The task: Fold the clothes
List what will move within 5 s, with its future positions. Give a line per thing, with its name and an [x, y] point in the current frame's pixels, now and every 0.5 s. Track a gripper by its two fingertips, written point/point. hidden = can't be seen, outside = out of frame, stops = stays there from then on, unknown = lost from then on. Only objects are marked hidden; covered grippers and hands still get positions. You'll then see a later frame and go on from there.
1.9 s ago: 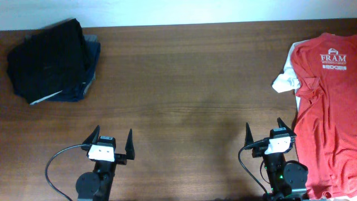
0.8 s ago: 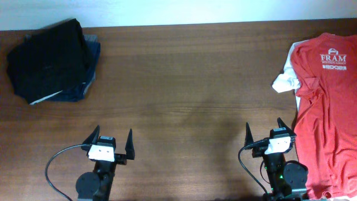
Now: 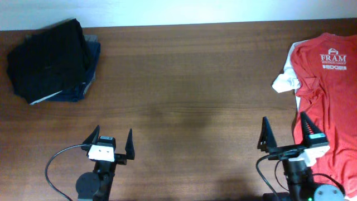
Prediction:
red T-shirt with white logo: [329, 114] [329, 114] [329, 114] [329, 114] [331, 115] [338, 119] [291, 109] [245, 113] [230, 114] [223, 116] [223, 116]
robot's right gripper: [265, 117]/[300, 111] [245, 81]/[273, 82] [318, 56]/[332, 60] [297, 59]/[310, 61] [303, 67]/[303, 67] outside outside [130, 80]/[130, 80] [112, 85]/[113, 85] [149, 61]/[172, 57] [218, 75]/[218, 75]

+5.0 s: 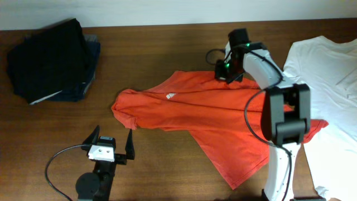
red T-shirt with white logo: [223, 116] [219, 110] [218, 109] [218, 109] [218, 109] [218, 108] [218, 108] [217, 107] [211, 103] stops
robot's left gripper: [100, 126]/[130, 129] [100, 126]/[130, 130] [100, 126]/[130, 130] [100, 126]/[130, 130] [100, 126]/[130, 130] [98, 125]/[129, 128] [88, 71]/[124, 77] [133, 99]/[133, 99] [124, 77]/[124, 77] [121, 93]/[136, 91] [107, 89]/[107, 89]
robot's right gripper: [218, 79]/[218, 80] [197, 52]/[197, 52] [192, 48]/[200, 46] [214, 52]/[237, 55] [230, 57]/[255, 59] [233, 68]/[258, 70] stops

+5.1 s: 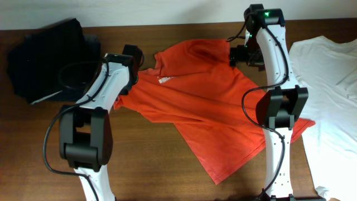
red T-shirt with white logo: [210, 102] [208, 103] [198, 105] [198, 105] [198, 105] [198, 105] [196, 106] [194, 107] [187, 107] [172, 107] [172, 107]
robot's left gripper: [102, 92]/[102, 92] [95, 92]/[95, 92] [36, 115]/[62, 96] [120, 133]/[120, 133] [120, 131]/[120, 131] [117, 125]/[117, 125] [115, 132]/[115, 132] [116, 139]/[119, 138] [132, 87]/[132, 87] [107, 93]/[107, 93] [124, 66]/[125, 66]

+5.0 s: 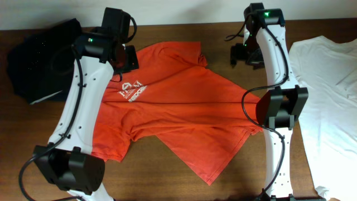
red T-shirt with white logo: [172, 107] [172, 107] [172, 107] [172, 107] [172, 107] [172, 106] [172, 105] [172, 105] [172, 105] [177, 103] [184, 99]
white T-shirt: [329, 109] [332, 112] [335, 115] stops
robot's left gripper: [124, 66]/[125, 66] [118, 78]/[124, 77] [117, 81]/[124, 80] [127, 87]/[127, 87] [127, 105]/[127, 105] [127, 106]/[127, 106] [127, 106]/[127, 106] [134, 94]/[134, 94] [137, 93]/[137, 93] [138, 95]/[138, 95] [136, 91]/[136, 91]
robot's right gripper: [233, 66]/[254, 68] [277, 77]/[277, 77] [314, 60]/[317, 64] [178, 51]/[178, 51] [191, 50]/[191, 50] [205, 31]/[208, 31] [178, 54]/[178, 54] [247, 54]/[247, 54] [259, 92]/[260, 92] [268, 75]/[268, 75] [263, 59]/[264, 59]

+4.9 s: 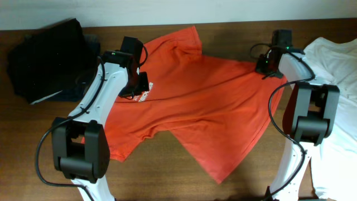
red T-shirt with white logo: [181, 102] [192, 93] [191, 91] [191, 90] [191, 90] [196, 95] [203, 101] [208, 104] stops
robot's left gripper: [138, 92]/[138, 92] [138, 65]/[138, 65] [140, 53]/[140, 53] [110, 13]/[110, 13] [111, 83]/[111, 83] [118, 100]/[118, 100] [114, 93]/[114, 93] [123, 131]/[123, 131] [117, 129]/[117, 129] [116, 128]/[118, 128] [120, 172]/[133, 166]
robot's right gripper: [263, 71]/[263, 71] [266, 53]/[275, 55] [261, 63]/[286, 70] [261, 62]/[286, 70] [243, 145]/[243, 145] [264, 155]/[264, 155] [298, 133]/[298, 134] [293, 145]/[303, 157] [302, 152]/[308, 164] [298, 157]/[303, 169] [301, 163]/[301, 163]

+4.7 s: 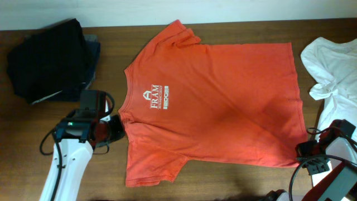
red T-shirt with white logo: [208, 104] [208, 104] [208, 104] [208, 100] [208, 95] [207, 93] stops
robot's left gripper: [114, 132]/[121, 129] [123, 180]/[134, 174] [133, 184]/[134, 183] [128, 182]/[128, 182] [122, 137]/[122, 137] [136, 91]/[136, 91] [150, 86]/[150, 86] [146, 84]/[146, 84] [131, 53]/[154, 52] [115, 98]/[115, 98] [111, 98]/[111, 98]
robot's right gripper: [301, 163]/[301, 163] [301, 163]/[301, 163] [301, 163]/[301, 163] [304, 162]/[304, 162] [307, 133]/[307, 133] [295, 112]/[295, 112] [294, 112]/[294, 112] [295, 109]/[295, 109] [284, 70]/[304, 85] [168, 114]/[170, 113] [160, 113]/[161, 112]

